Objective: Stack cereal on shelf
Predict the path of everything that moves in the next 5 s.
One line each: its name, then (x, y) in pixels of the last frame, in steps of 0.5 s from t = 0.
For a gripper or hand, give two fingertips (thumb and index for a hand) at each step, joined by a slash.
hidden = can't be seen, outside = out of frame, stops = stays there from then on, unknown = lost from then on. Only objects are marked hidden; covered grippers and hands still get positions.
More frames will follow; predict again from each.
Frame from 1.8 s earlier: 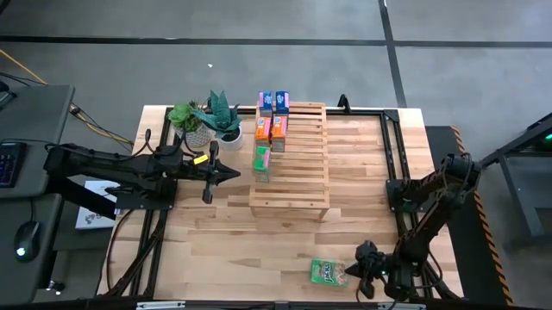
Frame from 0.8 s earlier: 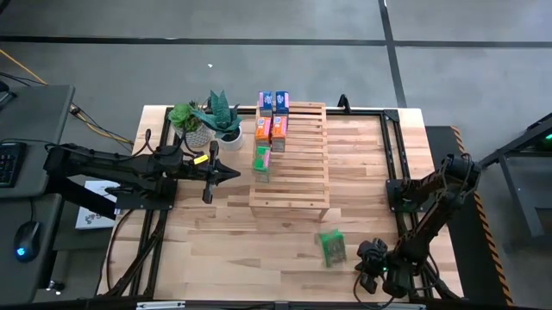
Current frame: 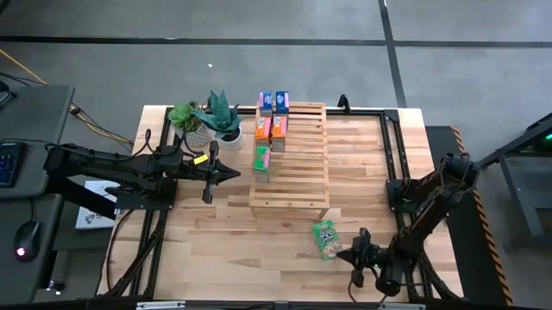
green cereal box: (328, 239) (328, 239) (328, 244) (334, 250) (339, 248) (343, 244) (347, 239) (350, 242) (354, 246) stops
robot's right gripper: (336, 255)/(336, 255) (335, 253)/(335, 253) (337, 256)/(337, 256) (347, 262)/(347, 262) (358, 257)/(358, 257) (350, 253)/(350, 253) (348, 256)/(348, 256) (355, 263)/(355, 263) (370, 261)/(370, 261) (371, 257)/(371, 257) (364, 269)/(364, 269)

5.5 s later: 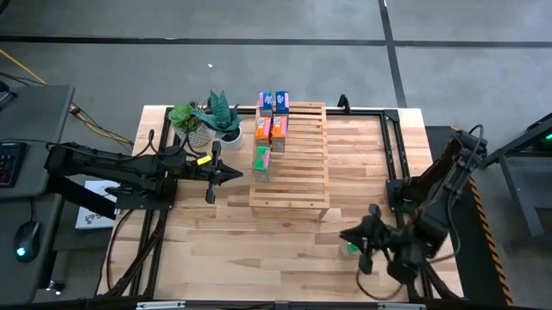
green cereal box: (356, 248) (356, 248) (356, 248) (356, 248) (356, 248) (356, 248) (354, 248) (351, 249) (327, 218) (289, 167) (294, 164)
robot's right gripper: (341, 237)/(341, 234) (354, 249)/(356, 234) (358, 255)/(357, 238) (356, 257)/(354, 240) (360, 257)/(358, 241) (356, 253)/(355, 236) (354, 253)/(354, 236) (354, 250)/(354, 241) (332, 240)/(332, 232) (297, 174)/(300, 167) (297, 163)/(301, 157)

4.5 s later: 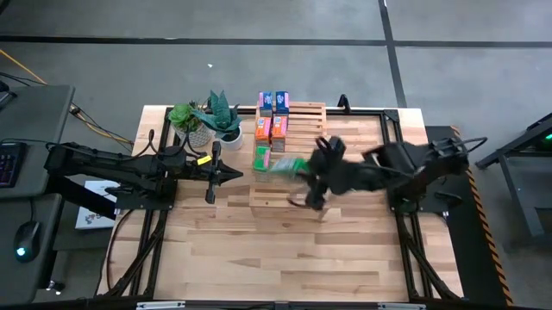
robot's right gripper: (297, 174)/(300, 167) (297, 163)/(301, 157) (289, 164)/(296, 154) (284, 161)/(291, 150) (291, 158)/(298, 146) (326, 166)/(331, 157) (329, 161)/(329, 161) (307, 161)/(307, 160) (300, 167)/(300, 167) (298, 174)/(298, 174) (293, 178)/(293, 178)

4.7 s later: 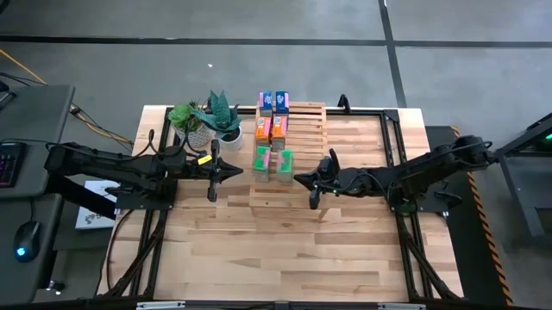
robot's left gripper: (243, 171)/(243, 171) (243, 171)/(243, 171) (243, 171)/(243, 171) (241, 161)/(241, 161) (227, 167)/(227, 167) (225, 170)/(225, 170) (225, 170)/(225, 170) (225, 170)/(225, 170) (225, 170)/(225, 170) (223, 170)/(223, 170) (219, 172)/(219, 172)
robot's right gripper: (294, 177)/(294, 177) (294, 174)/(294, 174) (286, 175)/(286, 175) (293, 170)/(293, 170) (309, 172)/(309, 172) (334, 175)/(334, 175) (337, 180)/(337, 180) (345, 172)/(345, 172) (344, 173)/(344, 173) (344, 172)/(344, 172) (347, 169)/(347, 169)

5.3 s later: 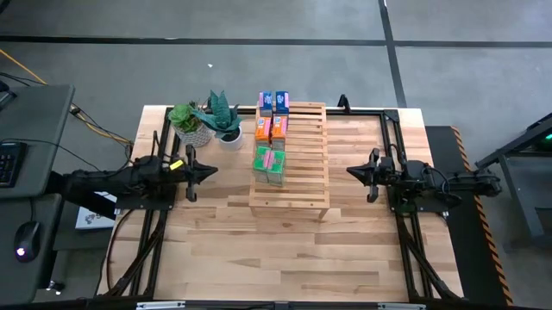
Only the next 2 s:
human hand: outside outside outside (4, 247)/(16, 243) (15, 233)/(30, 230)

